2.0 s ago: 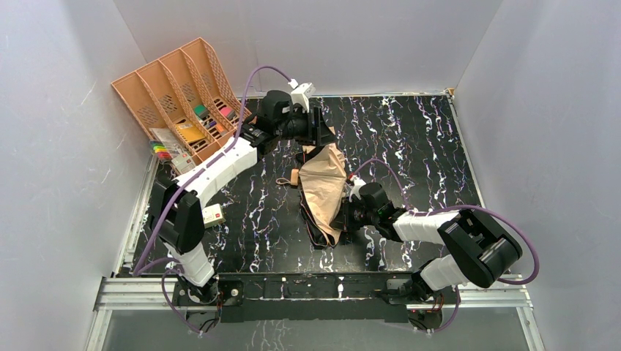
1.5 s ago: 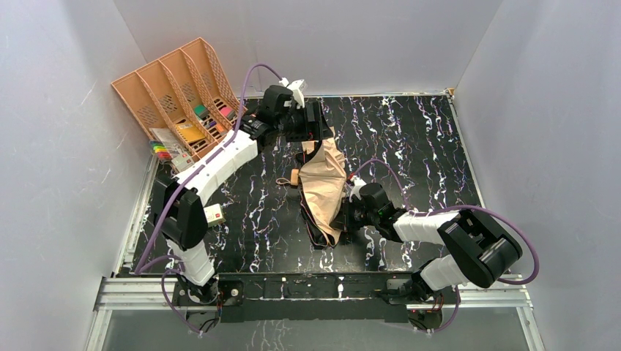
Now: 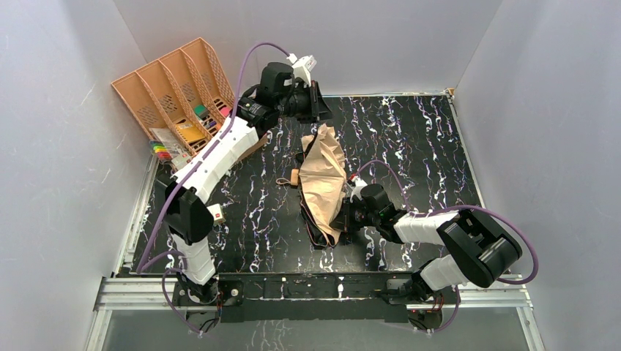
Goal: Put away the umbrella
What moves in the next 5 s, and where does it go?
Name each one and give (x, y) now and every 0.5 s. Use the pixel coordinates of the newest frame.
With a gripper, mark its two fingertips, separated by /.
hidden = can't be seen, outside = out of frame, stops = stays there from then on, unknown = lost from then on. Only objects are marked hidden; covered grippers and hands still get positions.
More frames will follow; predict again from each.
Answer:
robot's left gripper: (334, 116)/(336, 116) (313, 125)/(328, 125) (322, 136)/(324, 136) (323, 135)/(324, 135) (324, 135)/(325, 135) (325, 136)/(326, 136) (326, 127)/(327, 127) (322, 133)/(323, 133) (325, 181)/(327, 181) (318, 207)/(329, 208) (324, 226)/(330, 226)
robot's right gripper: (330, 225)/(331, 225) (330, 225)/(331, 225) (330, 225)/(331, 225) (334, 217)/(336, 217) (326, 211)/(326, 211) (323, 194)/(323, 194) (323, 200)/(323, 200) (321, 198)/(321, 198) (321, 208)/(322, 208) (341, 205)/(342, 205) (340, 202)/(341, 202)

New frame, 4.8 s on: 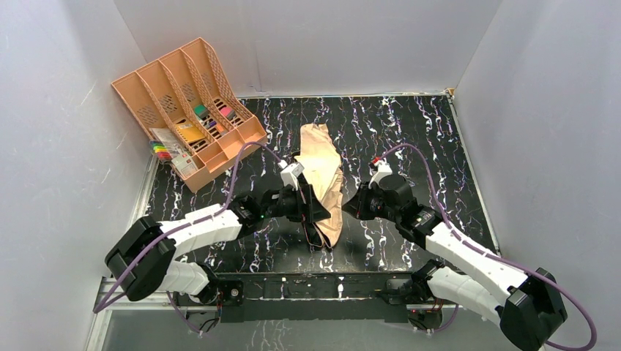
robot's left gripper: (316, 213)/(331, 215) (324, 228)/(329, 228) (322, 232)/(333, 233) (318, 231)/(333, 232) (306, 199)/(326, 200) (289, 136)/(309, 131) (302, 140)/(316, 134) (308, 135)/(318, 131) (315, 125)/(316, 125) (322, 122)/(323, 122) (326, 176)/(327, 177)
robot's right gripper: (343, 206)/(344, 206) (336, 199)/(336, 199) (318, 196)/(318, 196) (319, 205)/(319, 205) (320, 206)/(320, 206) (322, 207)/(322, 207) (321, 208)/(321, 208) (321, 208)/(321, 208) (320, 208)/(320, 208) stops

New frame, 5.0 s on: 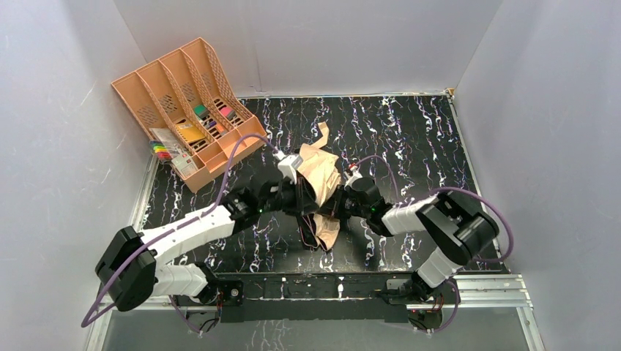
beige and black folding umbrella: (318, 192) (318, 192) (316, 195) (316, 195) (317, 196) (317, 196) (317, 197) (317, 197) (317, 197) (315, 199) (312, 203)
robot's left gripper: (318, 206)/(320, 206) (313, 222)/(321, 223) (312, 234)/(320, 235) (313, 235)/(321, 236) (310, 235)/(320, 236) (295, 201)/(316, 201) (294, 138)/(317, 136) (303, 139)/(320, 134) (314, 144)/(317, 143) (318, 129)/(319, 129) (323, 168)/(325, 168)
robot's right gripper: (317, 209)/(317, 209) (329, 210)/(329, 210) (320, 197)/(320, 197) (310, 197)/(310, 197) (318, 217)/(318, 217) (318, 218)/(318, 218) (321, 220)/(321, 220) (321, 220)/(321, 220) (321, 220)/(321, 220) (317, 217)/(317, 217) (315, 212)/(315, 212)

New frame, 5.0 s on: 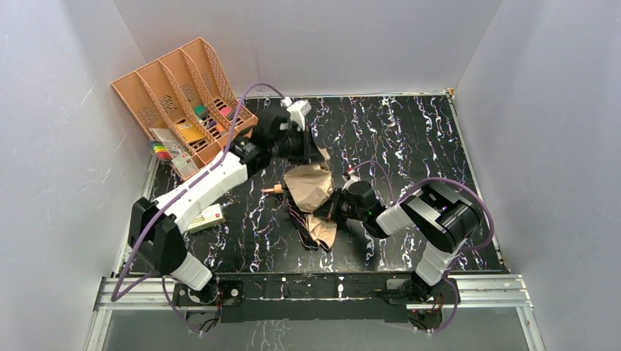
beige and black folding umbrella: (311, 203) (314, 208) (314, 212) (316, 217) (316, 217) (316, 217) (316, 217) (316, 217) (317, 218) (322, 220) (324, 221)
robot's left gripper: (323, 159)/(325, 159) (315, 219)/(323, 219) (320, 226)/(326, 226) (316, 233)/(323, 234) (317, 232)/(329, 233) stops
robot's right gripper: (315, 212)/(315, 212) (315, 212)/(315, 212) (315, 215)/(315, 215) (327, 217)/(327, 217) (326, 206)/(332, 207) (320, 205)/(326, 207) (314, 201)/(320, 202) (317, 202)/(317, 202) (339, 238)/(339, 238) (342, 254)/(343, 254) (336, 260)/(337, 259)

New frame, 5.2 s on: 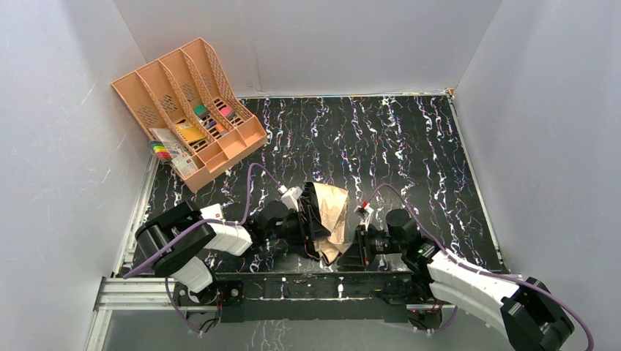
beige and black folding umbrella: (324, 221) (328, 222) (328, 223) (328, 223) (330, 224) (333, 225) (334, 225) (334, 227) (332, 230) (328, 230) (324, 225)
robot's left gripper: (318, 233)/(330, 232) (319, 234)/(322, 234) (319, 234)/(320, 234) (316, 235)/(319, 235) (288, 194)/(311, 197) (302, 166)/(320, 174) (315, 184)/(326, 193) (317, 201)/(328, 213) (316, 210)/(322, 219) (310, 214)/(315, 221) (301, 207)/(307, 215)
robot's right gripper: (336, 261)/(338, 260) (339, 217)/(339, 217) (321, 211)/(321, 211) (320, 220)/(320, 220) (326, 221)/(326, 221) (329, 227)/(329, 227) (329, 228)/(329, 228) (327, 229)/(327, 229) (327, 233)/(327, 233) (336, 233)/(339, 232) (340, 247)/(346, 247)

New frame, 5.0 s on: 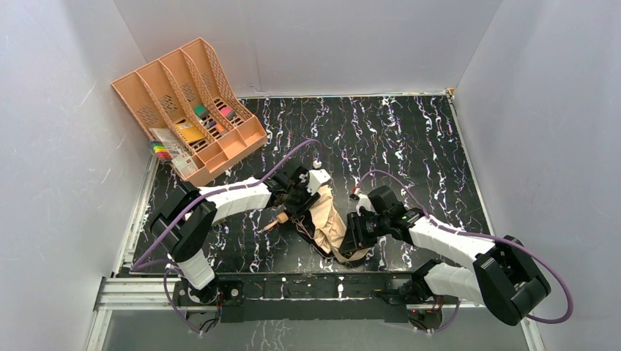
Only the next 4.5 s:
beige and black folding umbrella: (324, 225) (322, 222) (320, 220) (319, 219) (319, 220) (318, 222) (315, 225) (313, 227) stops
robot's right gripper: (339, 250)/(344, 249) (337, 251)/(344, 251) (325, 247)/(336, 243) (333, 257)/(337, 255) (343, 261)/(343, 261) (350, 274)/(350, 274) (340, 273)/(353, 265) (344, 196)/(361, 195) (324, 177)/(337, 167) (312, 189)/(318, 175)

